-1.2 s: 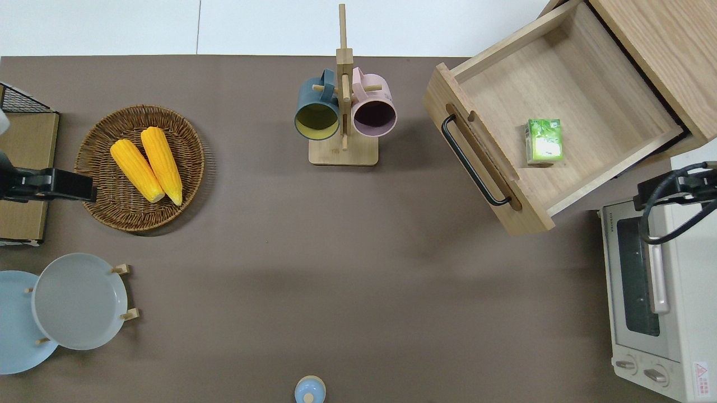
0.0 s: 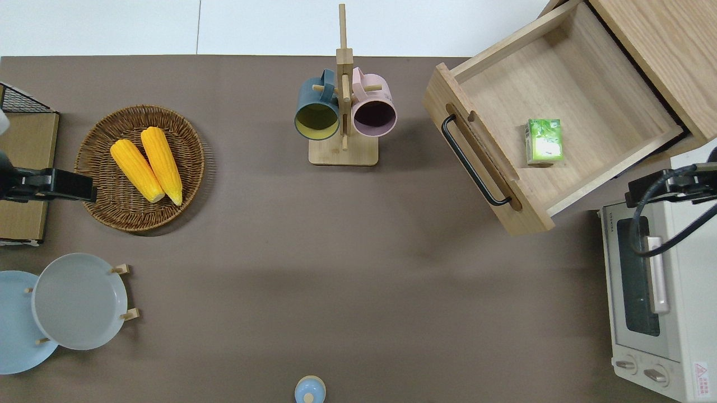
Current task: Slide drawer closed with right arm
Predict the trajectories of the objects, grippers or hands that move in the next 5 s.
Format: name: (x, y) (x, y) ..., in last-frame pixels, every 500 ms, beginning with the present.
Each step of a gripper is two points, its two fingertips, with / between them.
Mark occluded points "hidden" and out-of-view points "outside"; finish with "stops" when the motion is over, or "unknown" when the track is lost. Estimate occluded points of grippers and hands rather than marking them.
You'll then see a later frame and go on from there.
wooden drawer with black handle: (557, 115) (557, 115) (557, 115) (557, 115) (557, 115) (557, 115) (557, 115) (560, 113) (567, 110) (573, 106) (593, 95)
right gripper: (627, 188)/(627, 201) (643, 186)/(643, 199) (640, 186)/(640, 200) (587, 191)/(587, 204) (503, 191)/(504, 204) (458, 184)/(463, 195) (461, 172)/(468, 182) (472, 164)/(479, 173) (483, 158)/(490, 167) (494, 153)/(501, 162) (516, 141)/(523, 150)

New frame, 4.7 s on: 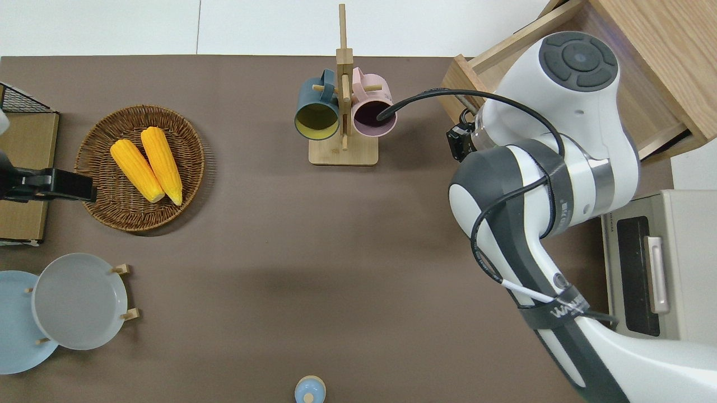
wooden drawer with black handle: (575, 105) (602, 90) (631, 73) (653, 60) (670, 50) (678, 45) (682, 42) stops
right gripper: (497, 151)/(504, 160) (525, 135)/(532, 144) (553, 119)/(560, 128) (579, 108)/(586, 117) (601, 101)/(608, 110) (616, 98)/(623, 107) (622, 96)/(629, 105) (625, 94)/(632, 103) (612, 105)/(619, 114) (598, 133)/(604, 143) (605, 171)/(607, 184)

